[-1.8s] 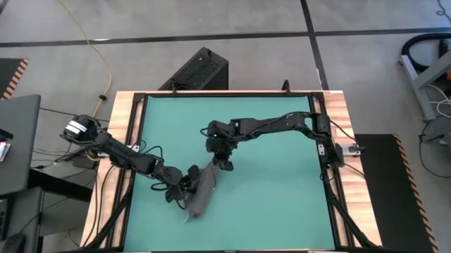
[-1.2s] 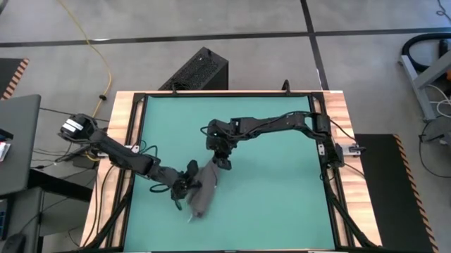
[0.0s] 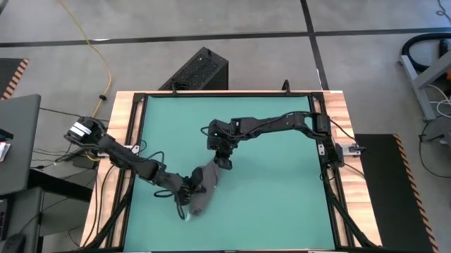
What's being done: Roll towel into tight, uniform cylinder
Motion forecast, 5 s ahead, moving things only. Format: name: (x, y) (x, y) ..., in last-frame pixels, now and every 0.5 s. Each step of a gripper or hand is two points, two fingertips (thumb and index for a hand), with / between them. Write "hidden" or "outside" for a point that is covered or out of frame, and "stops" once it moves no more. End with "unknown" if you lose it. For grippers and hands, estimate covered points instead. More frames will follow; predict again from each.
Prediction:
rolled gray towel: (203, 188) (199, 181) (199, 177) (201, 175) (201, 172) stops
robot's left gripper: (207, 192)/(207, 192) (202, 177)/(202, 177) (198, 177)/(198, 177) (199, 175)/(199, 175) (198, 174)/(198, 174) (198, 165)/(198, 165) (199, 163)/(199, 163) (203, 172)/(203, 172) (205, 172)/(205, 172) (206, 159)/(206, 159) (200, 179)/(200, 179)
robot's right gripper: (214, 162)/(214, 162) (215, 163)/(215, 162) (221, 158)/(221, 153) (215, 158)/(215, 157) (211, 158)/(211, 158) (218, 166)/(218, 166) (220, 166)/(220, 166) (210, 165)/(210, 164) (215, 170)/(215, 169) stops

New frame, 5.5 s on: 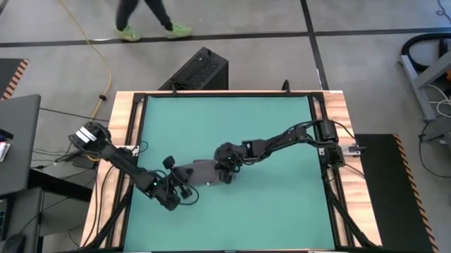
passerby's left hand: outside outside outside outside (256, 21)/(252, 26) (329, 32)/(324, 39) (426, 53)/(419, 60) (435, 34)/(428, 40) outside outside outside
robot's left gripper: (194, 170)/(194, 170) (195, 166)/(195, 166) (198, 167)/(198, 167) (176, 138)/(176, 138) (170, 148)/(170, 148) (174, 159)/(174, 159) (181, 157)/(181, 157) (181, 157)/(181, 157) (182, 150)/(182, 150) stops
robot's right gripper: (216, 169)/(216, 169) (215, 169)/(215, 168) (212, 165)/(212, 163) (254, 166)/(253, 164) (281, 150)/(280, 148) (284, 153)/(284, 151) (282, 151)/(282, 149) stops

